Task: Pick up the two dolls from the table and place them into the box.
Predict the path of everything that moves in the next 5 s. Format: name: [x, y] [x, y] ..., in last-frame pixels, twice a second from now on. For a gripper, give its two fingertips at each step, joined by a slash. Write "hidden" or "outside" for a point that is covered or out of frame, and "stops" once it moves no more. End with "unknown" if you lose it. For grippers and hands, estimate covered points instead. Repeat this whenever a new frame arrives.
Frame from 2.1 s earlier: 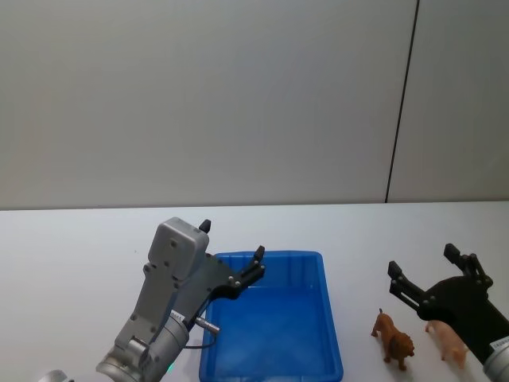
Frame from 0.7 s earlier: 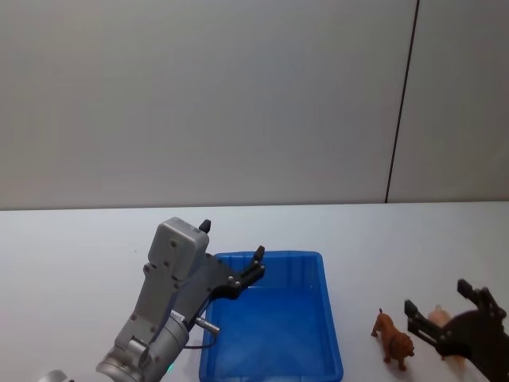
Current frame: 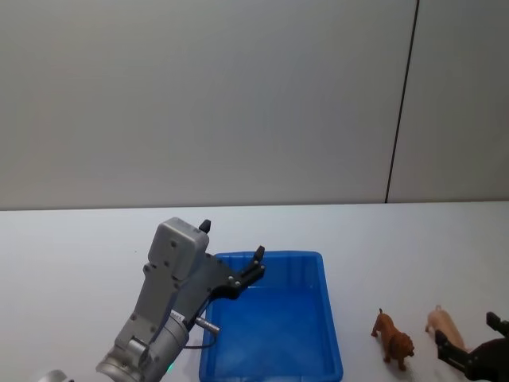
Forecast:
pink toy pig: [447, 334] [445, 334] [442, 327] [434, 297] [395, 262] [326, 272] [265, 306] [254, 300] stops
robot's right gripper: [437, 335]/[486, 318] [430, 344]/[473, 330] [428, 342]/[451, 334] [429, 310]/[446, 303] [391, 265]/[407, 256] [321, 258]/[336, 247] [259, 282]/[289, 255] [290, 292]/[329, 260] [346, 315]/[386, 286] [367, 343]/[407, 316] [378, 358]/[406, 340]

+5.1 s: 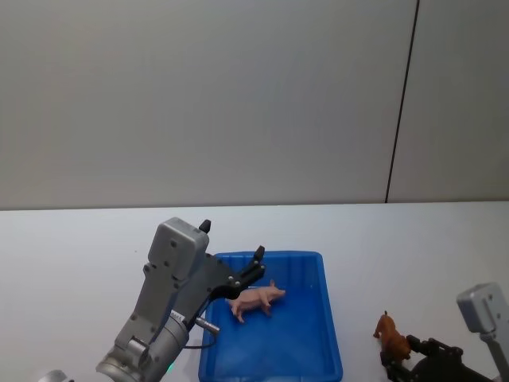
brown toy lion: [393, 340] [387, 313] [347, 274] [310, 296] [288, 359] stops
robot's left gripper: [207, 224]/[257, 249] [207, 224]/[257, 249] [207, 224]/[257, 249] [207, 224]/[257, 249] [207, 224]/[257, 249] [207, 224]/[257, 249] [190, 233]/[241, 259] [147, 279]/[199, 300] [118, 327]/[170, 343] [106, 348]/[158, 363] [119, 354]/[155, 365]
robot's right gripper: [382, 357]/[407, 342] [389, 333]/[407, 321] [350, 285]/[368, 270] [285, 282]/[306, 262] [274, 301]/[310, 263] [316, 311]/[354, 272] [355, 313]/[394, 277] [367, 314]/[407, 279] [370, 314]/[410, 279] stops

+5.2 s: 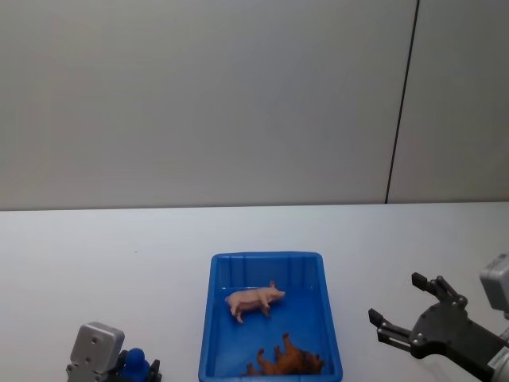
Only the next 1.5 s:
small blue toy: [134, 366] [141, 336] [182, 291] [279, 310]
robot's left gripper: [124, 356]/[153, 365] [130, 332]/[153, 340] [176, 276]/[195, 285] [236, 242]/[275, 266]

